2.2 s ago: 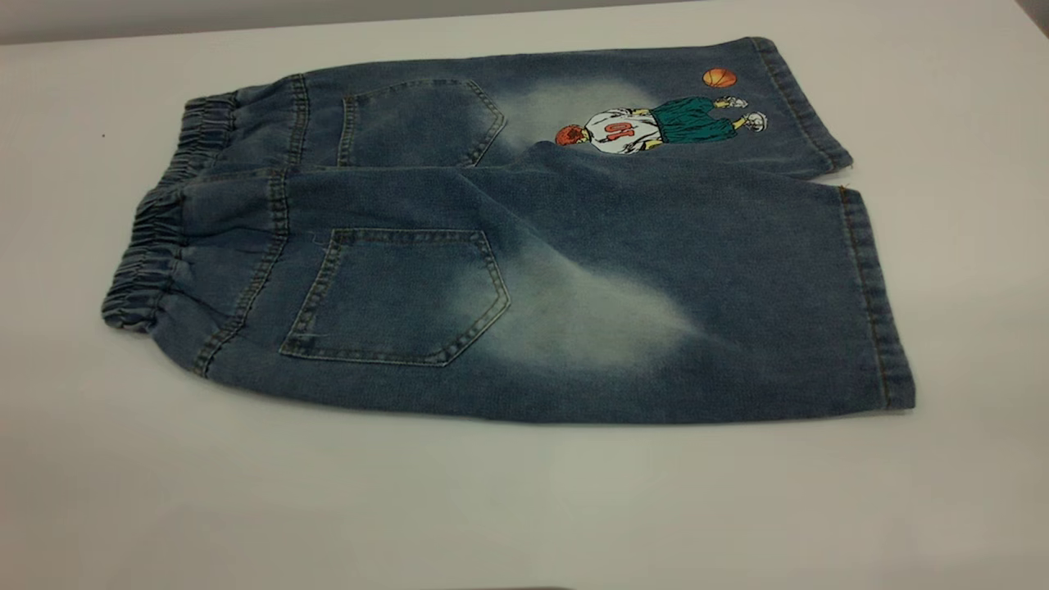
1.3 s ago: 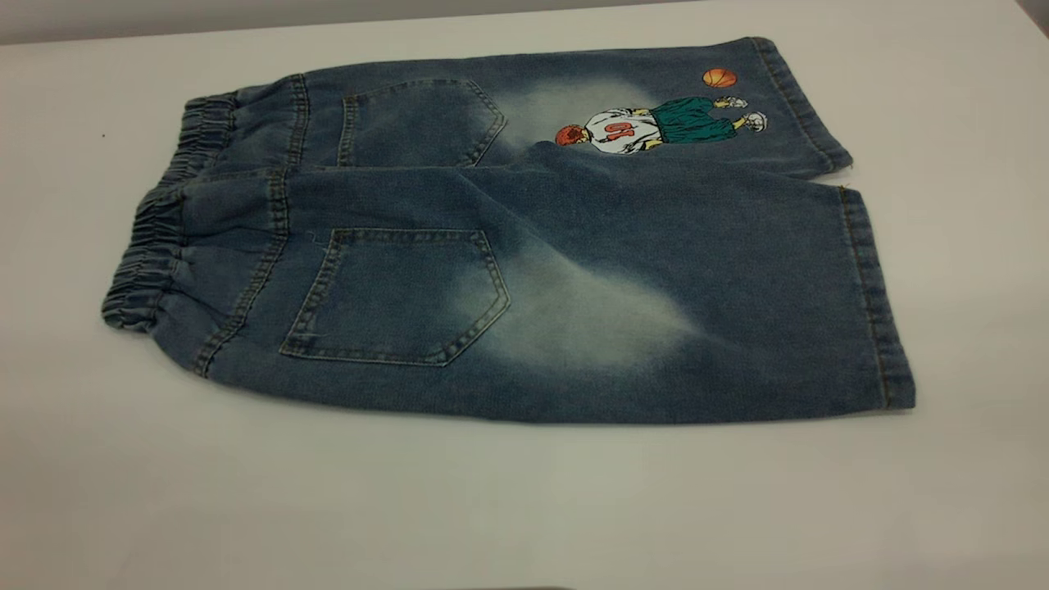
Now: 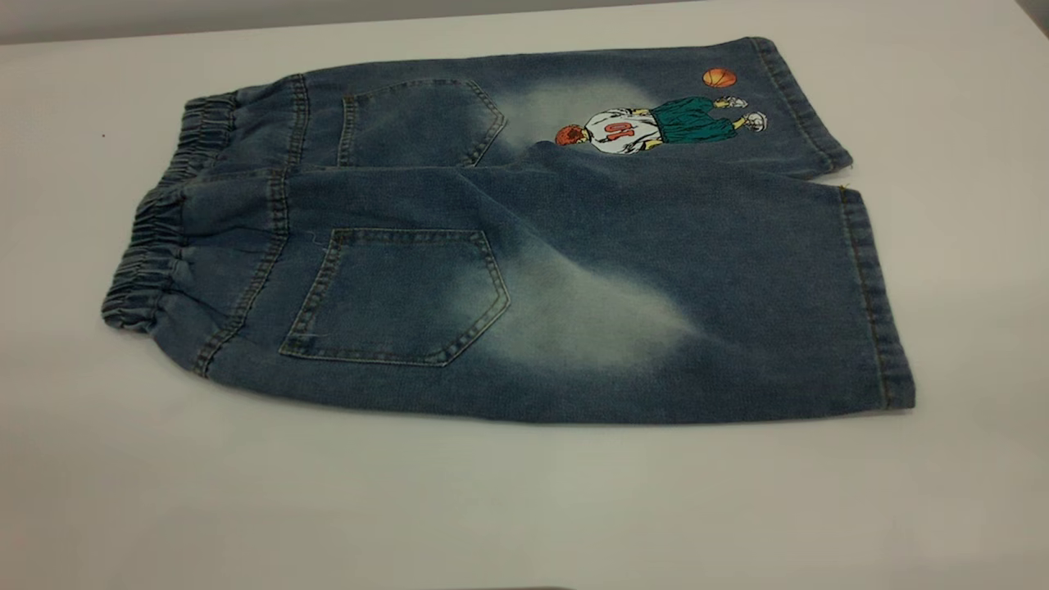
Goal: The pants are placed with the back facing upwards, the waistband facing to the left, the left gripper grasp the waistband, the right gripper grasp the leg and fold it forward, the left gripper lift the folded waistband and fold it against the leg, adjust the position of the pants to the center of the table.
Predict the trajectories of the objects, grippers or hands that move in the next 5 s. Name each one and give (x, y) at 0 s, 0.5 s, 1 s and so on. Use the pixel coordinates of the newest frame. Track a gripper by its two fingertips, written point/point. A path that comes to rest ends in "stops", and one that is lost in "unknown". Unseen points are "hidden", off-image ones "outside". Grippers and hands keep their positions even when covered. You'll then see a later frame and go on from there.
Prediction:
robot's left gripper: outside outside outside outside/(58, 142) (49, 261)/(126, 245) (92, 302)/(163, 285) (116, 328)/(181, 311) (147, 276)/(158, 273) (130, 216)/(142, 215) (128, 205)/(140, 204) (128, 205)/(140, 203)
robot's right gripper: outside outside outside outside outside outside outside outside outside (871, 202)/(952, 180) (830, 359)/(912, 337)

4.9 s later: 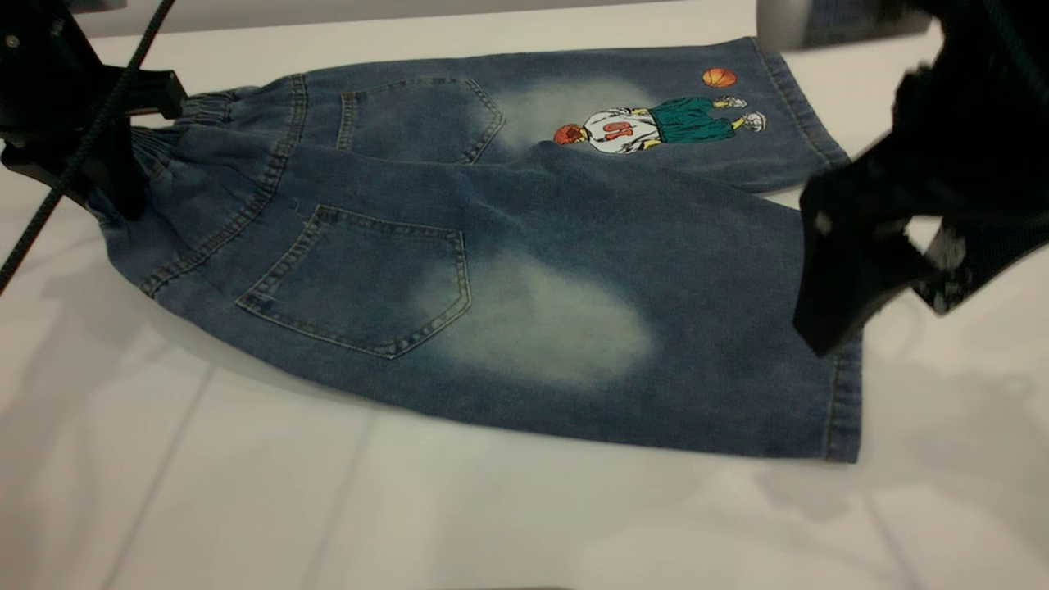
blue denim pants: (510, 239) (510, 239) (510, 239) (508, 236) (470, 195) (478, 162) (515, 117) (518, 103) (513, 101) stops
robot's left gripper: (128, 205)/(140, 203) (127, 206)/(140, 204) (129, 207)/(141, 205) (129, 207)/(141, 205) (143, 180)/(155, 177) (169, 108)/(180, 104) (212, 46)/(221, 39) outside (230, 38)/(233, 27) (198, 59)/(200, 49) (198, 77)/(201, 66)
robot's right gripper: (830, 327)/(912, 306) (827, 443)/(903, 415) (793, 464)/(863, 430) (802, 442)/(817, 434) (738, 240)/(742, 238) (740, 110)/(744, 109) (885, 43)/(889, 43) (873, 22)/(878, 22) (846, 20)/(850, 20) (856, 0)/(860, 0) outside

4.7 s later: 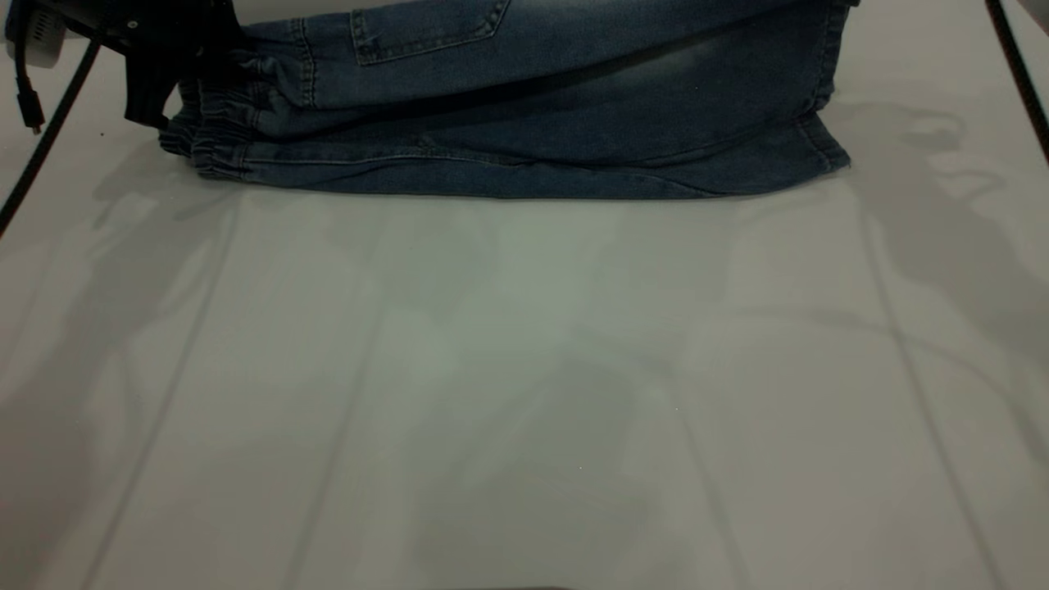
blue denim pants: (511, 97) (503, 108) (498, 111) (497, 111) (497, 111) (497, 111) (497, 111) (489, 110) (477, 108) (465, 105) (443, 143)
robot's left gripper: (201, 78)/(203, 67) (200, 59)/(208, 38) outside outside (102, 54)/(155, 58) (105, 65)/(160, 65) (160, 104)/(211, 93) (185, 127)/(229, 113) (202, 110)/(211, 107) outside outside
robot's right gripper: outside outside (824, 6)/(884, 9) outside outside (547, 7)/(602, 4) (531, 6)/(585, 3) (494, 4)/(545, 3) (478, 39)/(526, 41) (493, 135)/(537, 129) (375, 204)/(420, 195)

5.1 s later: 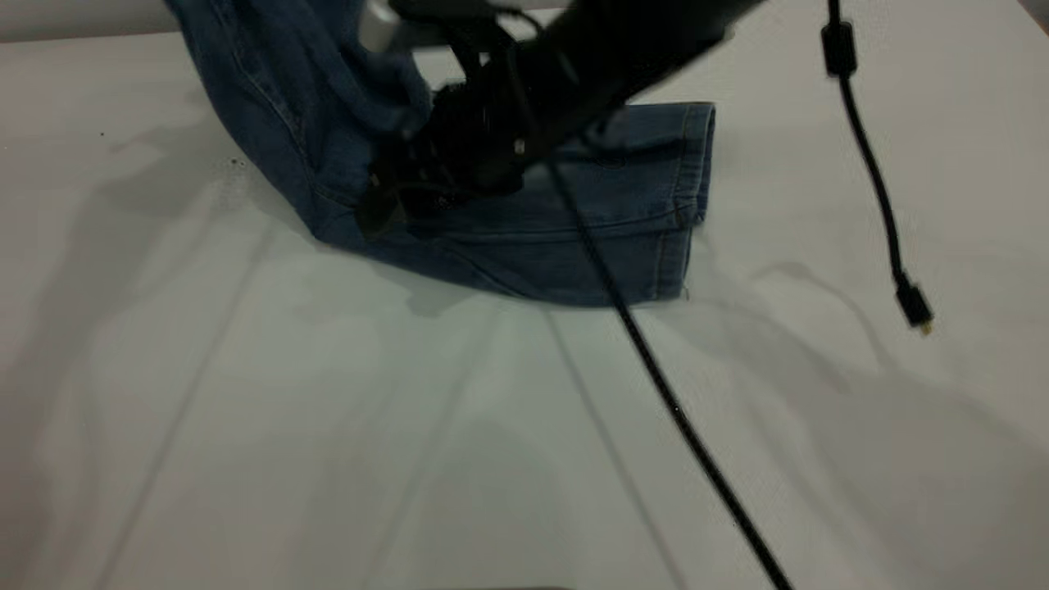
blue denim pants: (439, 151) (467, 159) (501, 166) (532, 178) (546, 187) (550, 188) (554, 178) (558, 168) stops
robot's left gripper: outside outside outside (624, 40)/(638, 44) (593, 1)/(642, 25) (524, 135)/(524, 184) (538, 199)/(539, 246) (530, 184)/(568, 216) (506, 123)/(547, 155) outside outside
robot's right gripper: (367, 199)/(413, 191) outside outside outside outside outside outside outside outside outside outside

